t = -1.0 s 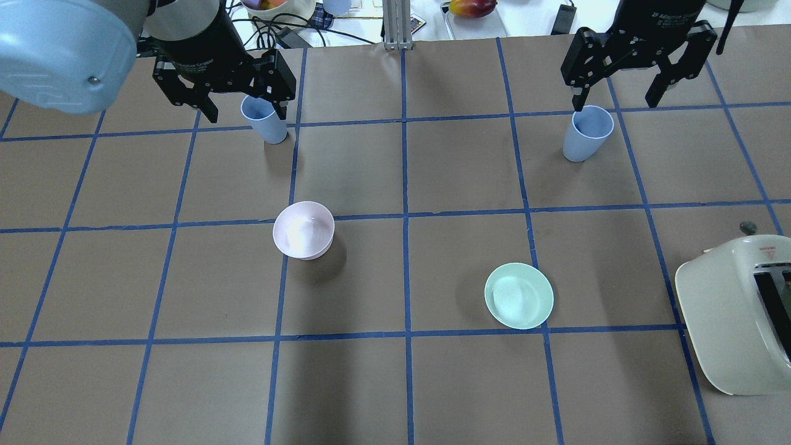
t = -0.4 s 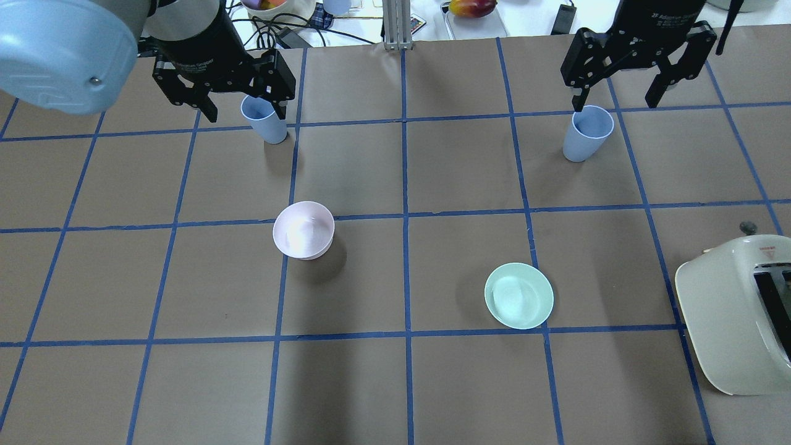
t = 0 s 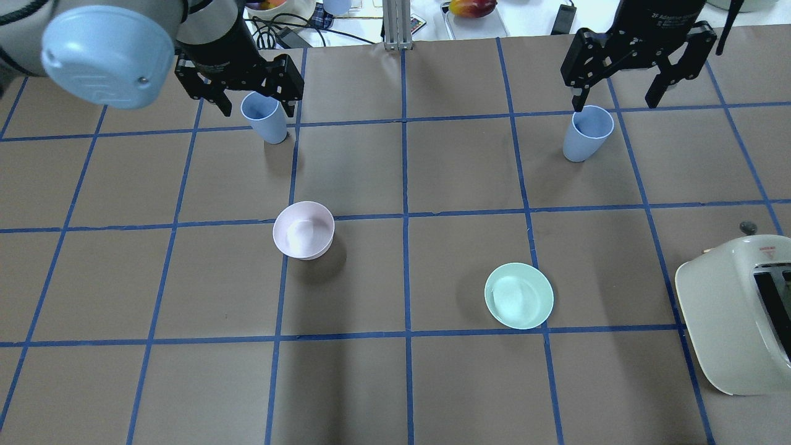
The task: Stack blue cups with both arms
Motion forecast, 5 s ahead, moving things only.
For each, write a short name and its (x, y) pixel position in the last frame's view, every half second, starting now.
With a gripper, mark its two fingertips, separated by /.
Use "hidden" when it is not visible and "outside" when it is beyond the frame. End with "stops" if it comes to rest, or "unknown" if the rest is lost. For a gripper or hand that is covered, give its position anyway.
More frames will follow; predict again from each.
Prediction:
blue cup: (265, 117) (265, 117) (265, 117) (268, 116) (291, 118) (374, 148) (394, 185) (398, 192) stops
blue cup: (587, 133) (587, 133) (587, 133) (587, 133) (587, 133) (587, 133) (587, 133) (587, 133) (589, 131) (592, 128) (574, 122)
robot's left gripper: (232, 111)/(289, 111) (248, 93)/(294, 95) (259, 101)/(300, 102) (270, 110)/(291, 111) (303, 105)/(305, 105) (391, 139)/(393, 140) (412, 182)/(415, 183) (363, 154)/(405, 156) (244, 103)/(304, 105) (212, 135)/(274, 132) (191, 132)/(253, 128)
robot's right gripper: (578, 108)/(645, 105) (578, 104)/(645, 101) (586, 95)/(652, 93) (603, 73)/(666, 73) (618, 65)/(673, 63) (609, 84)/(658, 82) (599, 103)/(645, 101) (592, 122)/(635, 121) (587, 138)/(628, 138) (602, 138)/(612, 138) (607, 119)/(609, 120)

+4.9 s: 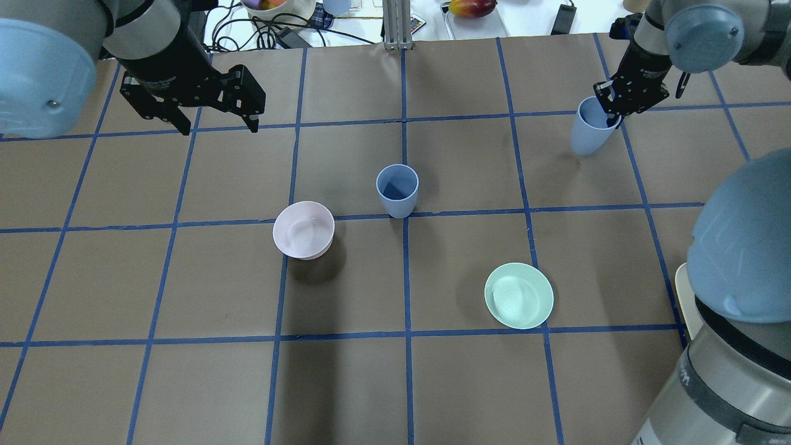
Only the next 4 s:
blue cup: (593, 126) (528, 113) (476, 118) (438, 139) (399, 160) (394, 167) (398, 178) stops
robot's right gripper: (610, 126)/(612, 126) (568, 108)/(571, 108) (463, 131)/(466, 131) (423, 155)/(425, 155) (417, 165)/(419, 166) (413, 167)/(415, 168) (409, 171)/(420, 174) (412, 139)/(459, 150) (499, 103)/(557, 105)

